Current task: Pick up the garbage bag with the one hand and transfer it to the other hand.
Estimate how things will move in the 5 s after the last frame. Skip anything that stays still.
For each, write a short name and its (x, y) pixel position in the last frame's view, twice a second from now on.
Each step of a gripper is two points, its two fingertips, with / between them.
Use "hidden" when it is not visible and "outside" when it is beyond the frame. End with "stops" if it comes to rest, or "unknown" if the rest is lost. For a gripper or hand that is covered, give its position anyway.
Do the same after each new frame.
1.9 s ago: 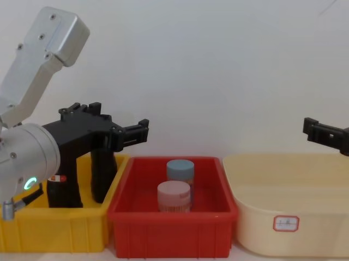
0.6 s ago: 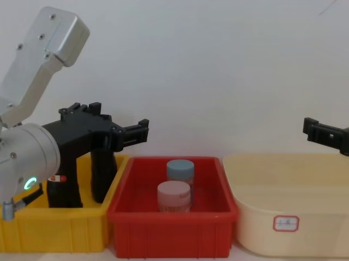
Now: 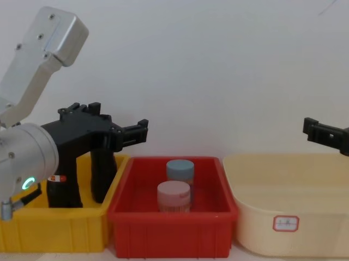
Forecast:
robot's left gripper: (99, 107)/(144, 125) (84, 115)/(128, 134) (64, 123)/(107, 142) (47, 129)/(89, 147) (34, 135)/(75, 152) (27, 139)/(67, 156) (25, 142)/(65, 159) (28, 144)/(67, 159) (41, 149)/(79, 162) (52, 152)/(89, 163) (61, 154)/(89, 162)

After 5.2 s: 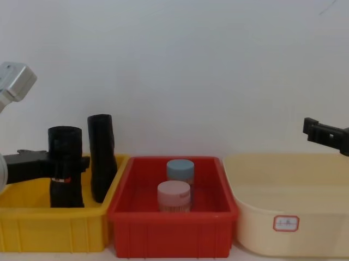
black garbage bag roll: (67, 175) (66, 172) (76, 138) (96, 105) (124, 79) (165, 69) (197, 73) (217, 76) (226, 77) stops
robot's left gripper: (64, 155)/(86, 161) (66, 153)/(84, 158) (75, 118)/(92, 121) (96, 78)/(111, 79) (131, 55)/(143, 53) (175, 44)/(186, 40) (210, 47)/(221, 42) (230, 49)/(242, 43) (243, 48)/(255, 43) (246, 48)/(259, 42) (248, 48)/(261, 41)
robot's right gripper: (305, 122)/outside (303, 123)/outside (288, 121)/(334, 109) (271, 124)/(311, 105) (249, 133)/(279, 104) (228, 146)/(251, 110) (220, 143)/(243, 111) (205, 137)/(230, 108) (188, 131)/(214, 106) (185, 125)/(203, 109) (187, 121)/(201, 110)

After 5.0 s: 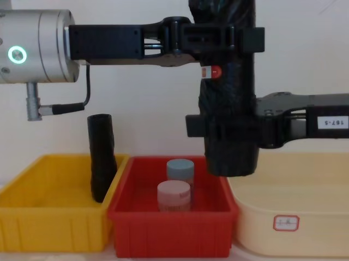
black garbage bag roll: (227, 75) (239, 63) (255, 64) (269, 65) (280, 67) (295, 74) (306, 92) (310, 122) (299, 159) (285, 198) (285, 198)
robot's left gripper: (248, 48)/(261, 41) (241, 50)/(267, 38) (221, 48)/(247, 37) (190, 46)/(219, 36) (156, 47)/(187, 37) (134, 53)/(166, 42) (125, 56)/(158, 45) (126, 70)/(159, 62) (127, 80)/(160, 73) (127, 82)/(160, 76) (127, 83)/(160, 77)
robot's right gripper: (187, 121)/(201, 110) (198, 106)/(214, 96) (222, 92)/(238, 83) (236, 94)/(251, 85) (247, 95)/(263, 87) (268, 96)/(285, 90) (280, 111)/(298, 106) (286, 130)/(304, 124) (283, 139)/(313, 129) (277, 141)/(309, 130) (242, 145)/(270, 131)

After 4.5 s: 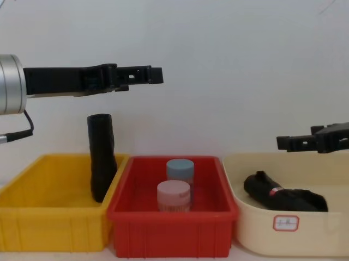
pink-lidded toothpick jar: (174, 206) (174, 206) (174, 206) (174, 206) (174, 206) (174, 206) (174, 206) (174, 206) (172, 206) (171, 204) (193, 191)
robot's right gripper: (277, 141)/(309, 130) (242, 145)/(270, 131) (195, 163)/(222, 146) (177, 172)/(204, 155) (168, 179)/(195, 161) (168, 187)/(194, 168) (164, 196)/(190, 176) (156, 203)/(180, 183) (149, 208)/(172, 189) (150, 207)/(166, 193) (163, 185)/(180, 172)

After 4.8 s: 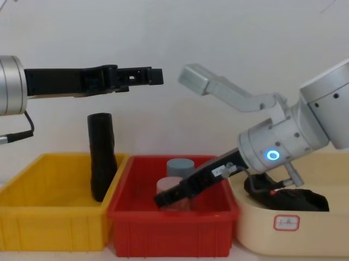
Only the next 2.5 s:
pink-lidded toothpick jar: (174, 201) (221, 175) (268, 148) (315, 122) hidden hidden
robot's right gripper: (153, 201)/(170, 187) (188, 146)/(205, 136) (235, 100)/(256, 92) (295, 111)/(318, 102) (324, 130)/outside (326, 126)/outside

